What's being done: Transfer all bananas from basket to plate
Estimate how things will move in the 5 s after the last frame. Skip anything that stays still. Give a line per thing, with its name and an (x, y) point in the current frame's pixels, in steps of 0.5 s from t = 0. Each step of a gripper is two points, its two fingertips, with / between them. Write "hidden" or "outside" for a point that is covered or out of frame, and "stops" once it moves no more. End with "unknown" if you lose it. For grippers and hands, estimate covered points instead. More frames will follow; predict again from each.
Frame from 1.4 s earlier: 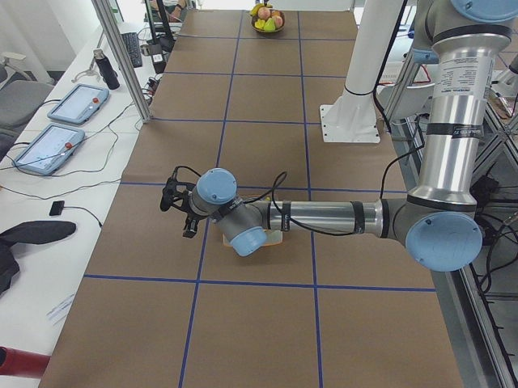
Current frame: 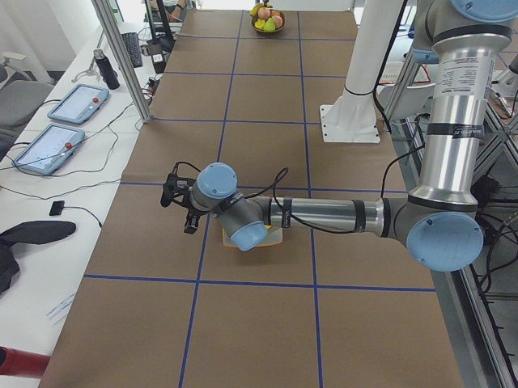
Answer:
yellow banana: (258, 8) (258, 7) (257, 7) (252, 7) (242, 7) (232, 8) (231, 32) (233, 51) (236, 60) (240, 69) (244, 68)
robot's left gripper: (187, 225)/(195, 198) (188, 223)/(195, 196) (189, 221)/(196, 194) (194, 219)/(200, 192) (199, 201)/(201, 175) (197, 170)/(197, 145) (198, 138)/(195, 114) (204, 114)/(202, 91) (211, 101)/(210, 79) (218, 93)/(218, 71) (220, 85)/(221, 63)
robot's right gripper: (265, 7)/(259, 3) (265, 8)/(259, 4) (263, 9)/(259, 7) (254, 2)/outside outside (235, 15)/(233, 12) (236, 37)/(235, 35) (240, 51)/(240, 51) (241, 58)/(241, 57) (243, 71)/(243, 70) (246, 75)/(248, 75)

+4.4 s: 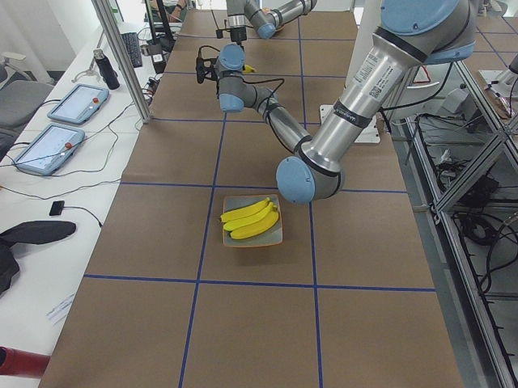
yellow banana: (240, 69) (244, 68) (248, 67) (251, 66) (249, 65) (246, 64) (245, 64) (244, 64) (244, 64) (244, 64) (245, 70)
robot's left gripper: (218, 93)/(217, 72) (220, 86)/(221, 64) (223, 82)/(223, 61) (228, 81)/(227, 59) (231, 79)/(230, 58) (233, 78)/(232, 58) (235, 76)/(233, 58) (235, 75)/(234, 57) (235, 76)/(233, 58) (236, 73)/(235, 63) (236, 73)/(236, 64)
robot's right gripper: (243, 70)/(243, 69) (245, 75)/(247, 75) (252, 73)/(254, 73) (255, 70)/(257, 70) (254, 68)/(256, 69) (252, 68)/(255, 69) stops

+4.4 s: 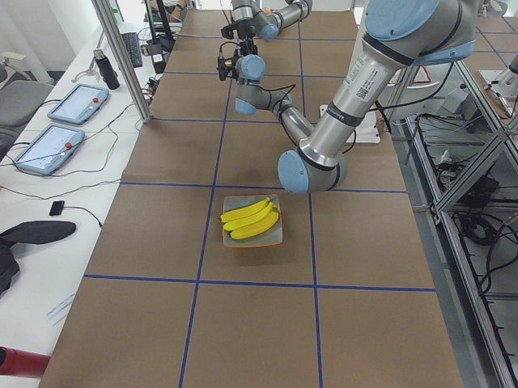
yellow banana: (244, 64) (245, 70) (245, 77) (238, 115) (232, 153) (229, 184) (233, 196) (236, 198) (239, 200) (242, 201) (243, 203)
robot's left gripper: (236, 73)/(235, 62) (236, 73)/(236, 64) (234, 87)/(234, 78) (220, 123)/(219, 114) (216, 160)/(214, 151) (225, 192)/(223, 183) (231, 203)/(228, 194) (237, 203)/(234, 194) (239, 205)/(236, 196) (240, 206)/(237, 198) (242, 209)/(236, 193)
robot's right gripper: (252, 68)/(255, 69) (251, 65)/(256, 67) (251, 60)/(257, 62) (247, 57)/(254, 60) (240, 53)/(247, 57) (235, 51)/(242, 55) stops

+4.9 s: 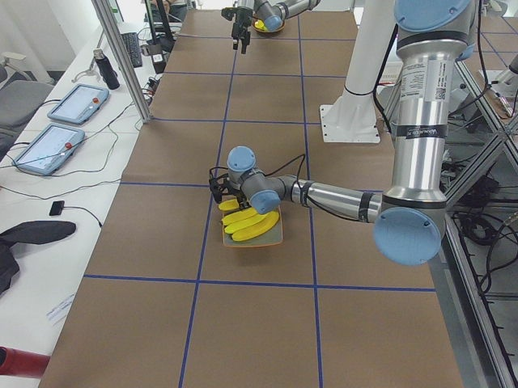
robot's left gripper: (241, 208)/(237, 195) (242, 206)/(236, 185) (228, 212)/(227, 188) (222, 238)/(229, 214) (215, 267)/(227, 244) (213, 270)/(223, 246) (218, 261)/(225, 235) (215, 253)/(219, 226) (218, 254)/(222, 227) (219, 259)/(223, 232) (219, 260)/(223, 233)
robot's right gripper: (236, 50)/(243, 54) (234, 46)/(241, 50) (229, 33)/(235, 37) (240, 23)/(243, 22) (255, 16)/(255, 11) (259, 10)/(259, 5) stops

